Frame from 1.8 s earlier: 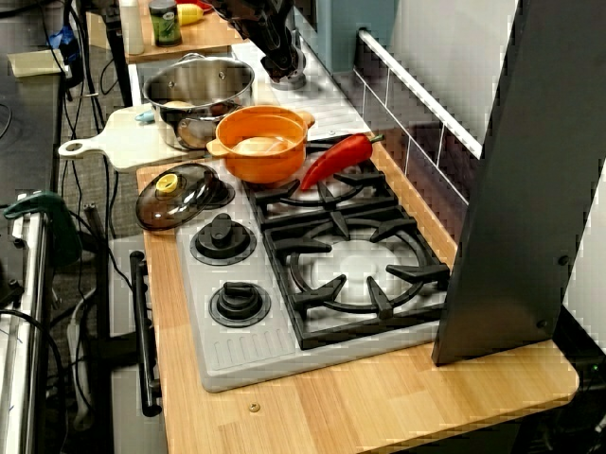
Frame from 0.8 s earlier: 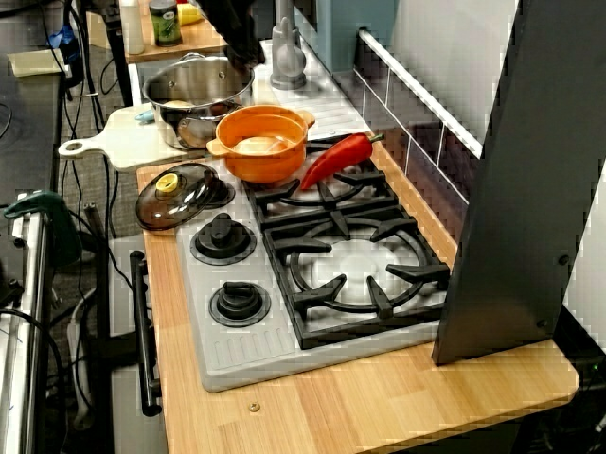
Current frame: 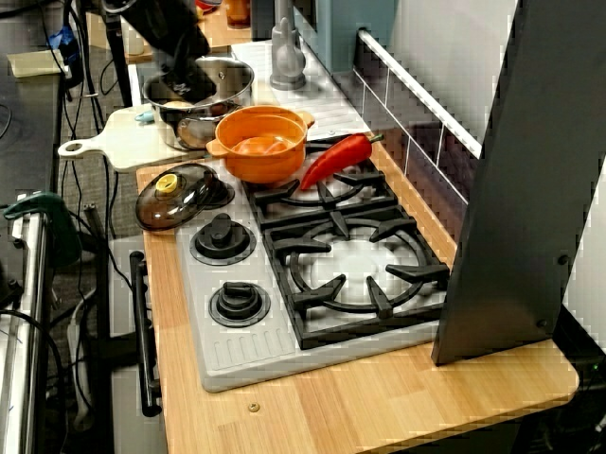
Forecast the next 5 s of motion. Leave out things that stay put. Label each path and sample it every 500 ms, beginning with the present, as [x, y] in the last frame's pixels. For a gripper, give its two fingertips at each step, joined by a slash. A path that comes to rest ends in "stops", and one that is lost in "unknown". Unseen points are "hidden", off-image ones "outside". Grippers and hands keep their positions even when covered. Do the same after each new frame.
black robot gripper: [205, 95]/[202, 49] [182, 117]/[183, 72] [165, 138]/[164, 92] [160, 152]/[157, 104] [154, 166]/[151, 116] [153, 173]/[150, 125] [154, 176]/[154, 130] [156, 180]/[158, 136] [157, 184]/[163, 141] [160, 183]/[167, 141] [160, 188]/[168, 147]

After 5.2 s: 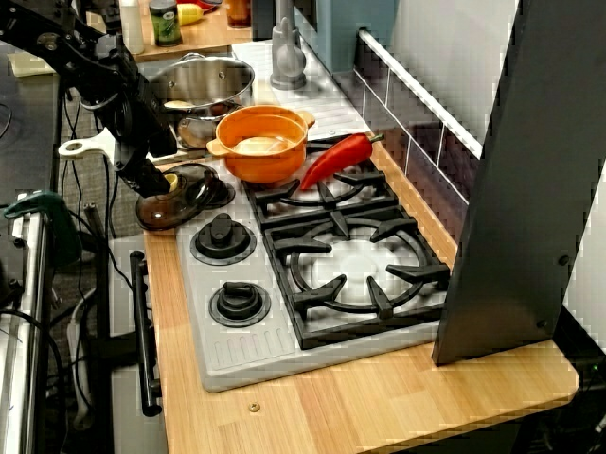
glass lid with yellow knob: [176, 196] [176, 196] [183, 193] [190, 189] [191, 188] [187, 187] stops
black robot gripper: [160, 191]/[169, 150] [162, 196]/[170, 156] [171, 197]/[178, 159] [178, 196]/[185, 160] [176, 193]/[183, 163] [163, 185]/[169, 171] [158, 179]/[166, 172] [158, 180]/[167, 161] [161, 184]/[171, 147] [165, 182]/[177, 145] [169, 182]/[181, 146]

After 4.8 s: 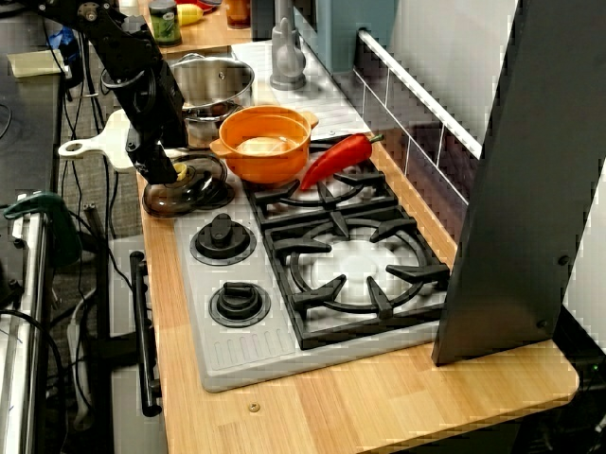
black robot gripper: [168, 181]/[179, 145] [172, 184]/[183, 147] [173, 187]/[184, 150] [173, 181]/[183, 160] [152, 181]/[162, 173] [150, 182]/[160, 169] [148, 192]/[162, 154] [152, 186]/[168, 151] [161, 191]/[176, 155] [170, 196]/[182, 161] [171, 194]/[182, 166]

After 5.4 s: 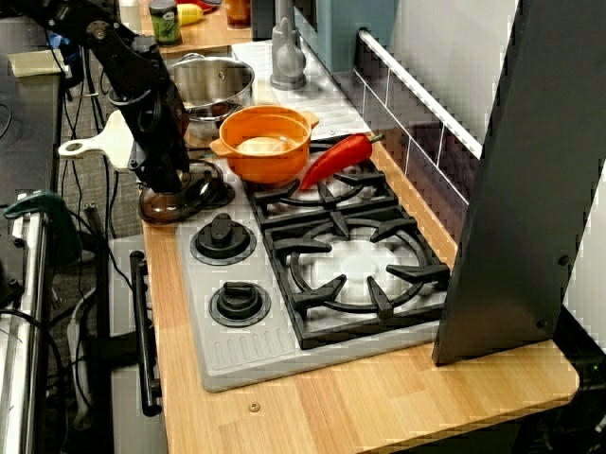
glass lid with yellow knob: [181, 191] [178, 189] [173, 172] [172, 155] [180, 140] [190, 131] [196, 142] [206, 150] [230, 152] [275, 175] [300, 180]
black robot gripper: [170, 191]/[181, 170] [167, 187]/[178, 168] [164, 169]/[175, 150] [164, 150]/[175, 133] [171, 135]/[182, 117] [180, 127]/[190, 107] [186, 140]/[195, 116] [194, 148]/[204, 122] [218, 153]/[226, 124] [264, 177]/[271, 146] [290, 181]/[299, 151]

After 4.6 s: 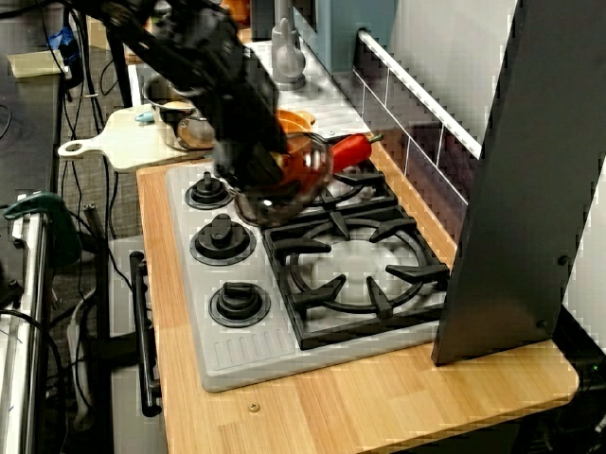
glass lid with yellow knob: [284, 180] [304, 180] [336, 194] [339, 198] [342, 201] [340, 204] [332, 206] [339, 218] [345, 222] stops
black robot gripper: [273, 182]/[280, 150] [294, 181]/[303, 151] [327, 201]/[336, 170] [332, 204]/[340, 174] [337, 206]/[344, 177] [335, 209]/[342, 180] [324, 213]/[332, 184] [336, 224]/[344, 196] [345, 236]/[349, 196] [333, 207]/[338, 171] [308, 178]/[312, 143]

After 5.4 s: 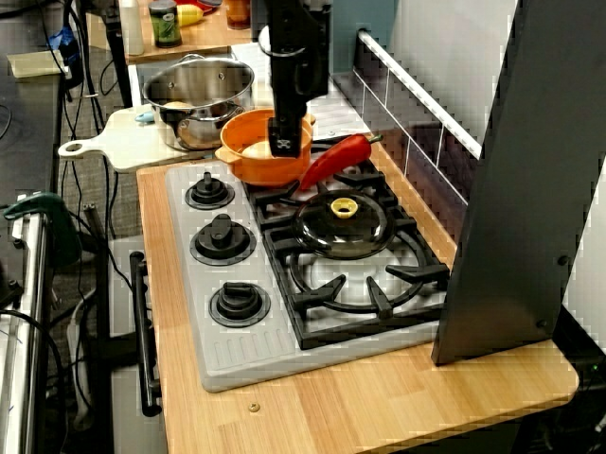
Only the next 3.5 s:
black robot gripper: [285, 155]/[289, 121] [271, 140]/[275, 107] [265, 135]/[268, 103] [262, 137]/[265, 104] [258, 133]/[258, 100] [251, 116]/[245, 86] [251, 117]/[242, 86] [258, 118]/[246, 86]

